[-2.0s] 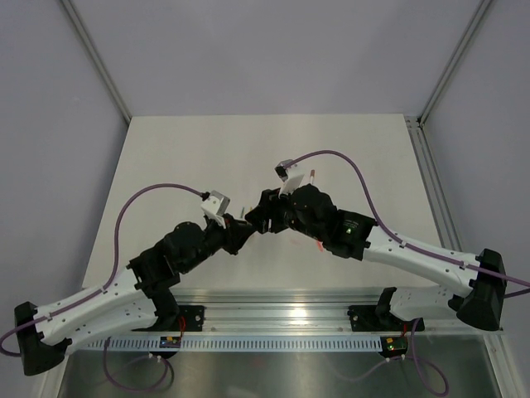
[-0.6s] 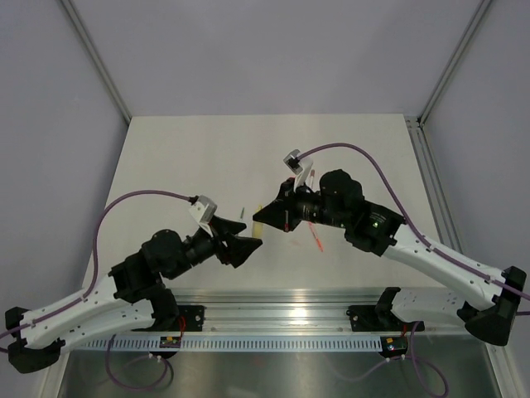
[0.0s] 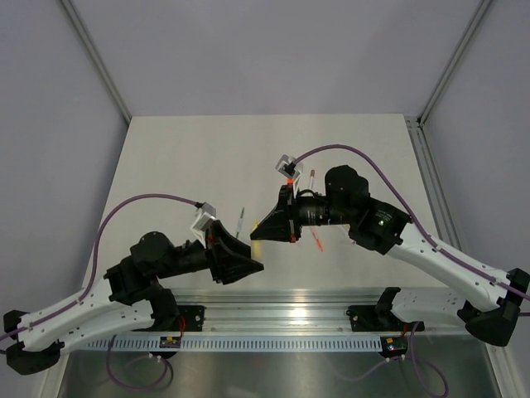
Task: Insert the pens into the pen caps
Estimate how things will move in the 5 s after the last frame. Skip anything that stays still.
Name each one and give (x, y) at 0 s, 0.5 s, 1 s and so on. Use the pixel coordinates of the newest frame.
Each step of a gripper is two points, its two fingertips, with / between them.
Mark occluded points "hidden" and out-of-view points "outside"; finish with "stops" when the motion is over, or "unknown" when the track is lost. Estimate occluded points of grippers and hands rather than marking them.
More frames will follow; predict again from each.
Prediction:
yellow highlighter body: (256, 241) (258, 244) (259, 244) (259, 240) (262, 245) (264, 250) stops
robot's left gripper: (261, 254)/(264, 265) (266, 257)/(267, 261) (266, 254)/(267, 257) (258, 247)/(261, 250) (266, 256)/(268, 259) (267, 260)/(269, 264) stops
robot's right gripper: (253, 232)/(253, 232) (254, 237)/(254, 237) (257, 239)/(259, 233) (295, 226)/(303, 219) (354, 212)/(364, 216) (352, 215)/(367, 221) (347, 224)/(363, 229) (351, 227)/(361, 231) (354, 223)/(360, 225) stops

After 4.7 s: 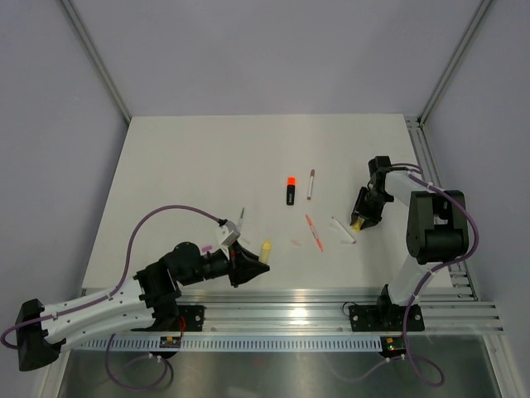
yellow highlighter body: (265, 253) (269, 253) (272, 252) (279, 249) (293, 233) (294, 231) (294, 231) (295, 232) (295, 233) stops
yellow highlighter cap: (358, 225) (357, 221) (357, 218) (355, 214) (335, 212) (323, 202) (312, 200) (305, 203) (301, 208) (298, 214) (295, 221)
robot's left gripper: (267, 262)/(269, 266) (267, 262)/(269, 266) (270, 263)/(272, 266) (281, 258)/(283, 262) (299, 239)/(301, 242) (297, 241)/(299, 245) (299, 245)/(300, 248) stops
robot's right gripper: (353, 224)/(361, 228) (355, 223)/(360, 226) (355, 217)/(360, 219) (353, 210)/(357, 212) (334, 208)/(338, 209) (319, 200)/(322, 200) (309, 195)/(312, 194) (302, 200)/(305, 198) (297, 205)/(299, 203) (295, 214)/(297, 211) (293, 220)/(295, 217)

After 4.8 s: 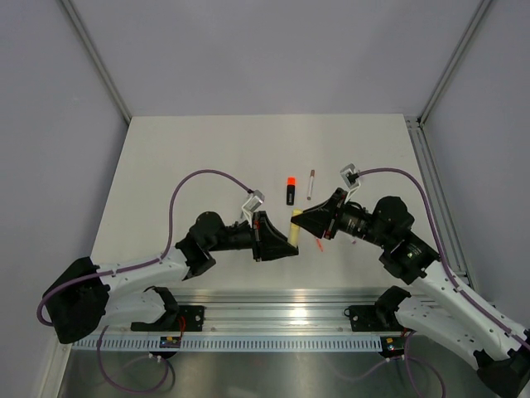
yellow highlighter body: (294, 233) (289, 242) (284, 250) (280, 255) (278, 244) (276, 211) (268, 198) stops
yellow highlighter cap: (296, 218) (291, 227) (286, 235) (283, 241) (277, 229) (274, 196) (267, 186) stops
robot's left gripper: (298, 247)/(298, 249) (294, 254)/(294, 257) (289, 263)/(289, 266) (283, 267)/(283, 269) (282, 263)/(282, 266) (262, 233)/(270, 248) (234, 229)/(254, 237) (230, 228)/(252, 236) (230, 228)/(251, 234) (221, 184)/(235, 187) (240, 201)/(256, 203)
robot's right gripper: (293, 218)/(295, 215) (292, 229)/(294, 226) (279, 239)/(281, 236) (278, 245)/(280, 243) (272, 239)/(275, 238) (278, 189)/(282, 189) (263, 183)/(267, 184) (265, 188)/(270, 189) (260, 182)/(275, 183) (294, 202)/(308, 202) (346, 217)/(355, 220)

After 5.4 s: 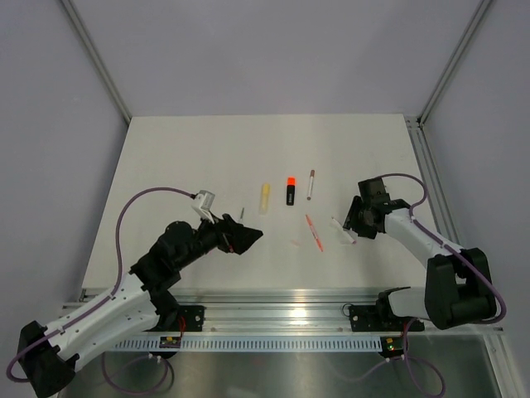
white pen with pink tip: (344, 230) (344, 230) (344, 230) (348, 228) (350, 225) (349, 222) (348, 212) (333, 199) (301, 215) (291, 222) (291, 228)
robot's left gripper: (243, 226)/(261, 231) (243, 228)/(259, 238) (243, 228)/(260, 238) (243, 228)/(260, 238) (243, 228)/(260, 237) (241, 228)/(259, 236) (240, 229)/(259, 237) (254, 233)/(269, 240) (273, 238)/(286, 242) (284, 236)/(293, 240) (290, 239)/(290, 239)
robot's right gripper: (346, 228)/(359, 233) (347, 227)/(361, 232) (347, 226)/(360, 230) (345, 233)/(358, 236) (349, 223)/(354, 224) (346, 220)/(351, 221) (350, 216)/(352, 217) (335, 189)/(337, 190) (298, 214)/(300, 214) (287, 221)/(288, 221) (285, 225)/(289, 224)

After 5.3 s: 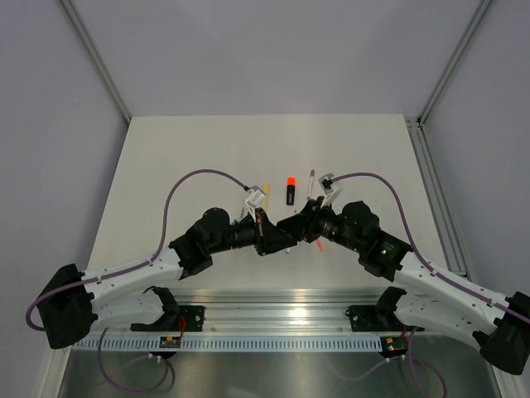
white pen with pink tip: (291, 231) (294, 229) (293, 228) (291, 228) (234, 215) (179, 204) (154, 208) stops
robot's left gripper: (295, 240)/(296, 240) (291, 237)/(296, 244) (292, 241)/(296, 245) (292, 243)/(293, 244) (265, 231)/(266, 232) (184, 216)/(185, 216) (165, 219)/(166, 219) stops
robot's right gripper: (279, 222)/(284, 220) (283, 218)/(285, 218) (282, 217)/(284, 216) (280, 220)/(282, 219) (281, 218)/(291, 212) (243, 235)/(246, 233) (207, 243)/(214, 238) (198, 262)/(210, 258) (195, 253)/(210, 249) (197, 246)/(207, 243) (203, 244)/(207, 242)

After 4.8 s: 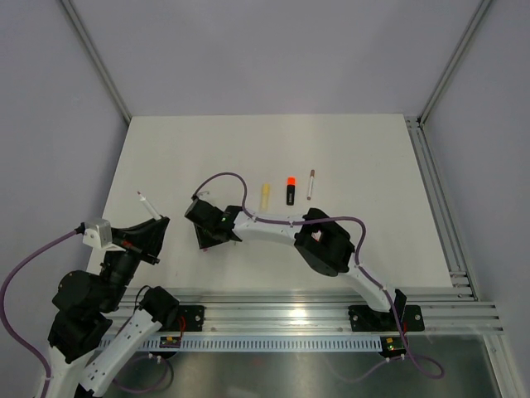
white pen with pink tip: (152, 208) (152, 208) (152, 208) (152, 208) (157, 207) (162, 206) (175, 204) (210, 208) (240, 211) (245, 213) (246, 217)
pink pen cap: (207, 248) (209, 249) hidden hidden hidden hidden hidden hidden (264, 232) (259, 203) (250, 175)
robot's left gripper: (164, 216)/(166, 217) (165, 216)/(166, 216) (164, 216)/(165, 216) (164, 216)/(165, 216) (164, 216)/(165, 216) (166, 215)/(167, 215) (191, 214)/(192, 214) (237, 229)/(237, 229) (248, 225)/(248, 226) (250, 231)/(250, 232) (254, 230)/(253, 231)
robot's right gripper: (202, 244)/(209, 242) (211, 246)/(212, 245) (216, 252)/(221, 250) (216, 254)/(221, 251) (215, 253)/(218, 251) (221, 250)/(221, 250) (251, 253)/(251, 253) (266, 258)/(266, 258) (266, 231)/(266, 231) (258, 205)/(258, 205) (250, 172)/(250, 172)

